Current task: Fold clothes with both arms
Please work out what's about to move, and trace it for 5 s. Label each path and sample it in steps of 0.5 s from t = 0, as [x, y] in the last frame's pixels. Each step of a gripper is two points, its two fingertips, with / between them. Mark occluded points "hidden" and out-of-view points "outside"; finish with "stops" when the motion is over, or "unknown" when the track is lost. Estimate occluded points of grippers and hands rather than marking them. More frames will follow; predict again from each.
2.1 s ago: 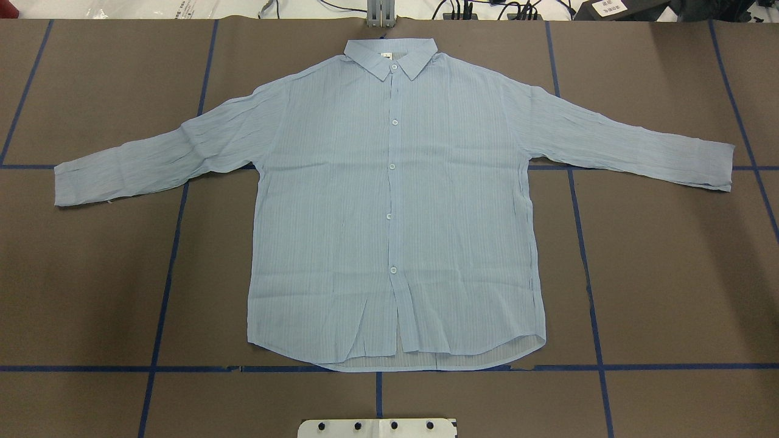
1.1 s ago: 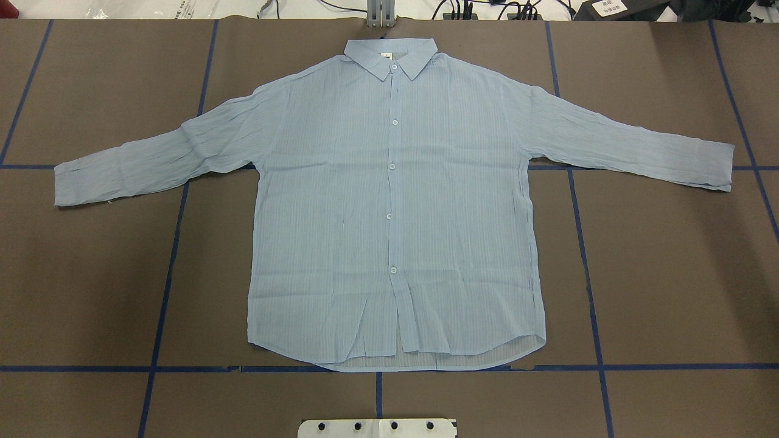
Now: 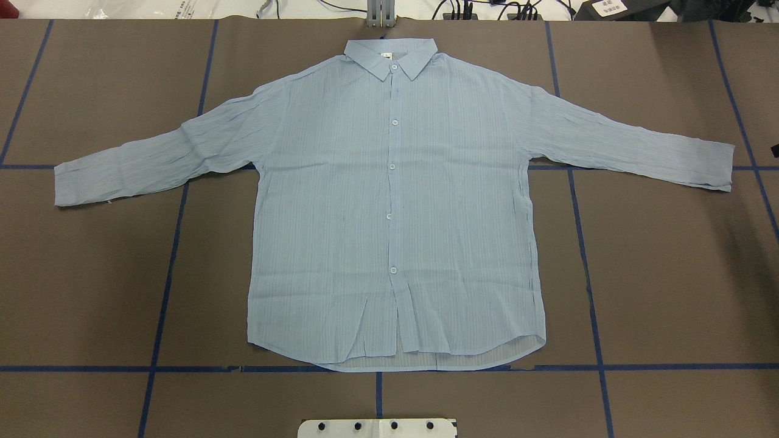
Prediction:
robot's right gripper: [775, 152]/outside [732, 156]/[769, 146] [723, 165]/[759, 155] [717, 167]/[752, 158] [708, 176]/[739, 168] [709, 178]/[736, 171] [711, 177]/[734, 171] [712, 172]/[728, 168] [714, 167]/[723, 165] [714, 167]/[722, 165] [714, 159]/[714, 159]

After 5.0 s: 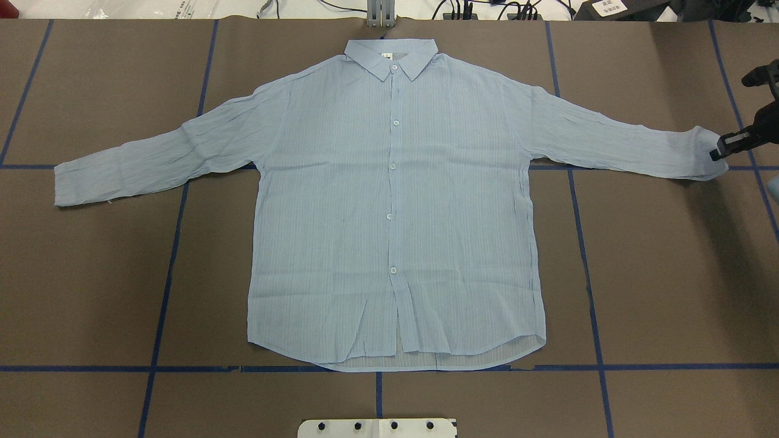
light blue button-up shirt: [394, 198] [391, 198] [383, 198] [374, 201] stops
robot's left gripper: outside outside outside outside outside outside outside outside outside/[6, 139] [16, 187]/[59, 181] [28, 196]/[69, 190]
robot's right gripper: [713, 157]/[713, 157] [684, 126]/[684, 126] [575, 95]/[575, 95] [440, 97]/[440, 97] [366, 109]/[367, 109] [348, 126]/[349, 126] [303, 131]/[324, 127] [287, 132]/[333, 124] [311, 128]/[360, 121] [398, 124]/[450, 119] [439, 130]/[490, 125]

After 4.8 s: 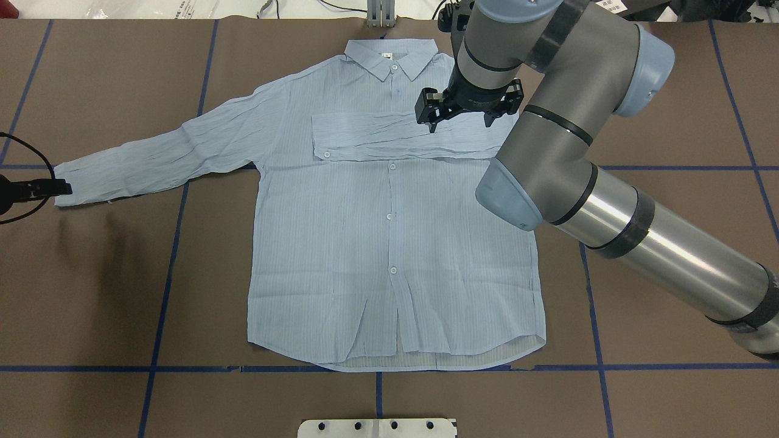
light blue button-up shirt: [371, 202] [371, 202] [371, 202] [371, 202] [369, 203] [369, 203] [373, 203] [382, 204] [390, 209] stops
robot's left gripper: [27, 196]/[69, 189] [33, 194]/[71, 188] [44, 193]/[75, 189] [51, 194]/[74, 191] [57, 194]/[69, 193] [66, 187]/[67, 187] [94, 164]/[95, 164] [203, 106]/[203, 106] [345, 59]/[346, 59] [415, 92]/[416, 92] [441, 128]/[442, 127]
robot's right gripper: [431, 128]/[482, 123] [442, 131]/[493, 126] [445, 132]/[495, 126] [445, 133]/[496, 127] [445, 133]/[495, 127] [448, 135]/[498, 129] [461, 138]/[511, 132] [528, 145]/[577, 135] [611, 151]/[659, 138] [636, 151]/[684, 137] [637, 151]/[685, 138]

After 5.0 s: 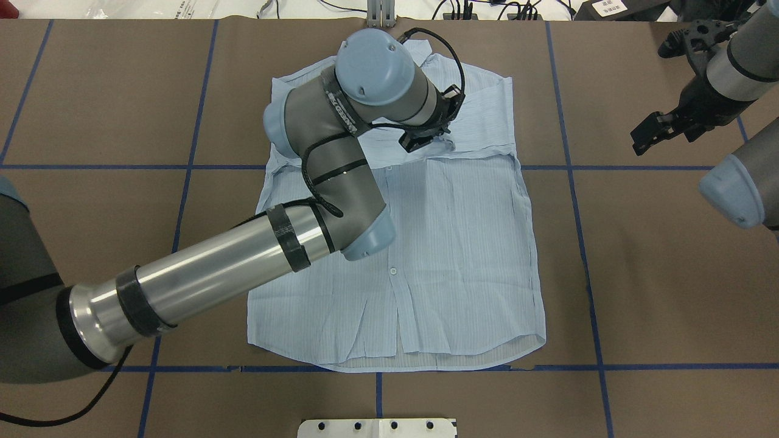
robot's left gripper: [444, 132]/[445, 131] [454, 172]/[476, 152] [424, 182]/[462, 153] [332, 202]/[378, 185] [254, 221]/[306, 210] [226, 229]/[280, 219] [225, 231]/[279, 221] stops
robot's right gripper: [637, 151]/[685, 138] [636, 149]/[683, 137] [630, 150]/[679, 139] [591, 186]/[640, 180] [556, 245]/[603, 243] [523, 307]/[570, 304] [522, 324]/[566, 320] [526, 331]/[558, 328] [532, 333]/[551, 332] [534, 336]/[547, 335] [539, 334]/[539, 334]

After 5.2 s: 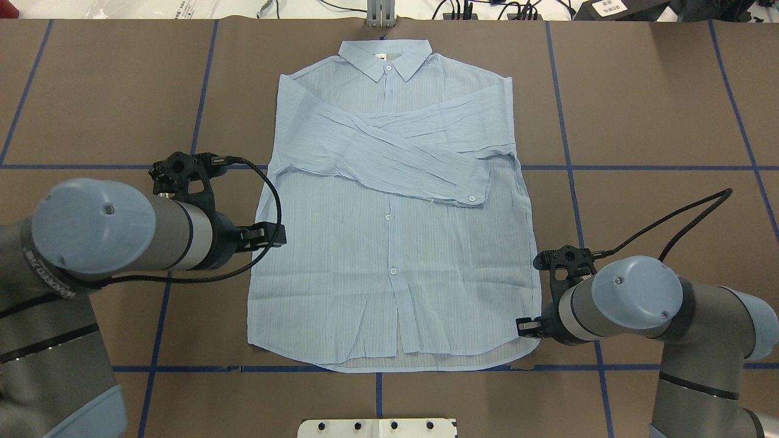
light blue button-up shirt: [394, 212] [394, 212] [393, 212] [393, 212] [393, 212] [393, 212] [393, 211] [394, 210] [394, 208] [394, 196] [394, 182]
robot's left gripper: [226, 251]/[278, 242] [241, 323]/[291, 315] [238, 331]/[281, 325] [234, 331]/[273, 325] [235, 333]/[272, 328] [237, 334]/[269, 330] [249, 334]/[261, 332] [258, 333]/[259, 333] [260, 305]/[261, 305] [240, 261]/[240, 261] [238, 260]/[238, 260]
robot's right gripper: [536, 332]/[536, 332] [527, 327]/[527, 327] [524, 320]/[524, 320] [524, 316]/[524, 316] [525, 313]/[525, 313] [527, 310]/[527, 310] [531, 305]/[532, 305] [536, 298]/[537, 298] [537, 292]/[538, 292] [553, 264]/[554, 264] [562, 251]/[562, 252]

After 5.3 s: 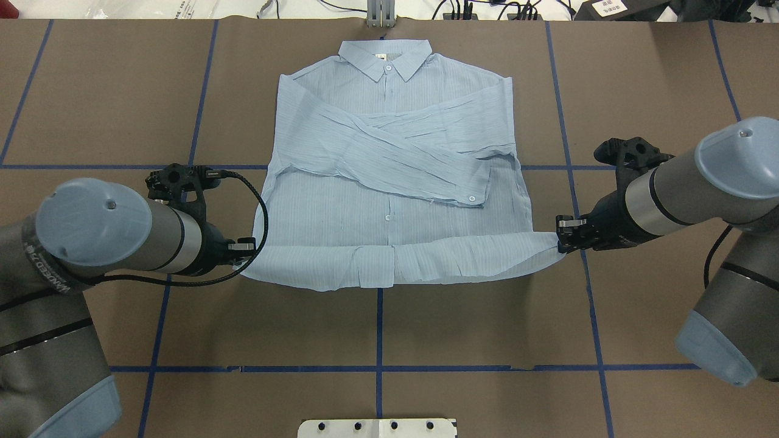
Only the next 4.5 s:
light blue button-up shirt: [394, 174] [392, 155] [388, 138] [390, 129] stops
robot's left gripper: [238, 257]/[238, 257] [237, 207]/[238, 207] [236, 127]/[237, 127] [259, 80]/[259, 80] [267, 76]/[268, 76] [262, 82]/[262, 82] [265, 81]/[265, 81] [252, 83]/[273, 76] [236, 83]/[273, 69] [234, 83]/[272, 69]
robot's right gripper: [560, 247]/[560, 247] [543, 206]/[543, 206] [536, 125]/[537, 125] [521, 77]/[521, 78] [512, 67]/[512, 67] [513, 69]/[513, 69] [511, 67]/[512, 67] [502, 65]/[520, 71] [493, 100]/[532, 111] [493, 151]/[532, 159]

